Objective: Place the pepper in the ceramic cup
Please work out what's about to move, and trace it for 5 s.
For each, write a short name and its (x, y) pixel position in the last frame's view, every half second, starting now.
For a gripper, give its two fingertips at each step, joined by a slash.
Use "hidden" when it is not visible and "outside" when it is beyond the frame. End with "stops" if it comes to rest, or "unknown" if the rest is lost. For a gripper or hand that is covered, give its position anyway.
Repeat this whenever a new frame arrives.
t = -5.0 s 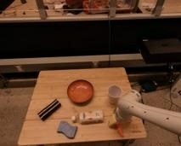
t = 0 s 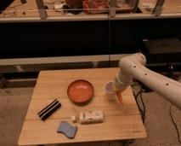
red chili pepper: (119, 93) (118, 91) (117, 90) (116, 89) (116, 88) (115, 87) (114, 86) (113, 84) (113, 83) (112, 82) (111, 82)
robot's right gripper: (117, 92)/(115, 92) (115, 88)/(113, 89) (115, 86)/(110, 87) (116, 84)/(108, 87) (115, 83)/(107, 86) (111, 82)/(108, 83) (110, 81)/(108, 82) (109, 81)/(107, 81) (108, 81)/(107, 81) (109, 80)/(107, 81) (110, 82)/(109, 82)

